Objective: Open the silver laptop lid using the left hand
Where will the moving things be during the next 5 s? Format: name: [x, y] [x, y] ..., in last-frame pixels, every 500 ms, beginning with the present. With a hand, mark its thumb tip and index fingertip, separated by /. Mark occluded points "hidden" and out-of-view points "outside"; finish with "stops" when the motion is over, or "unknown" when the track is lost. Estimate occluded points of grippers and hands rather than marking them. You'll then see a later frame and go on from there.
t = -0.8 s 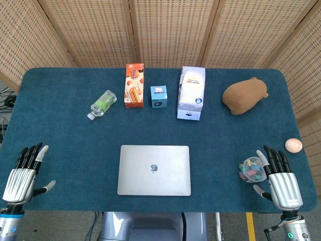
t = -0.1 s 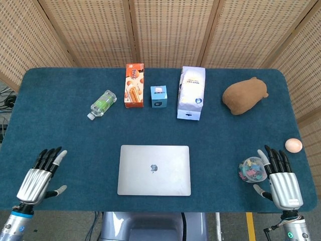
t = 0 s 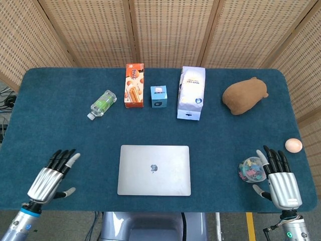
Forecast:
silver laptop: [154, 170] [154, 170] [154, 170] [154, 170] [154, 170] [155, 169] [156, 158] [157, 150] [158, 147] stops
left robot hand: [75, 188]/[79, 154] [118, 201]/[140, 177] [136, 202]/[160, 180] [148, 201]/[173, 181] [152, 198]/[176, 176] [154, 196]/[177, 175] [155, 184]/[176, 165] [156, 171]/[175, 152] [157, 161]/[174, 141] [155, 160]/[174, 139] [154, 159]/[172, 137]
right robot hand: [253, 185]/[257, 150] [252, 185]/[256, 150] [254, 185]/[258, 149] [254, 184]/[260, 148] [255, 184]/[260, 148] [255, 184]/[260, 148] [255, 184]/[260, 148] [254, 185]/[259, 149] [245, 188]/[244, 154] [224, 188]/[211, 165] [205, 183]/[189, 172]

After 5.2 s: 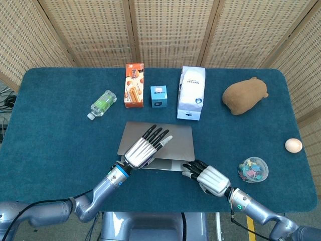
silver laptop: [156, 146] [156, 146] [156, 145] [157, 144] [157, 144] [159, 140] [160, 137] [161, 134] stops
left robot hand: [154, 158]/[172, 136] [153, 157]/[172, 135] [152, 154]/[171, 132] [158, 140]/[175, 117] [165, 129]/[181, 105] [168, 120]/[184, 96] [173, 113]/[188, 89] [175, 110]/[190, 84] [174, 105]/[187, 78] [171, 103]/[184, 76] [151, 102]/[165, 75]
right robot hand: [200, 184]/[183, 173] [191, 182]/[174, 172] [190, 181]/[174, 171] [189, 182]/[173, 174] [188, 182]/[172, 174] [186, 184]/[170, 176] [185, 185]/[169, 178] [185, 186]/[170, 179] [186, 185]/[170, 178] [186, 183]/[170, 175] [197, 170]/[180, 158]

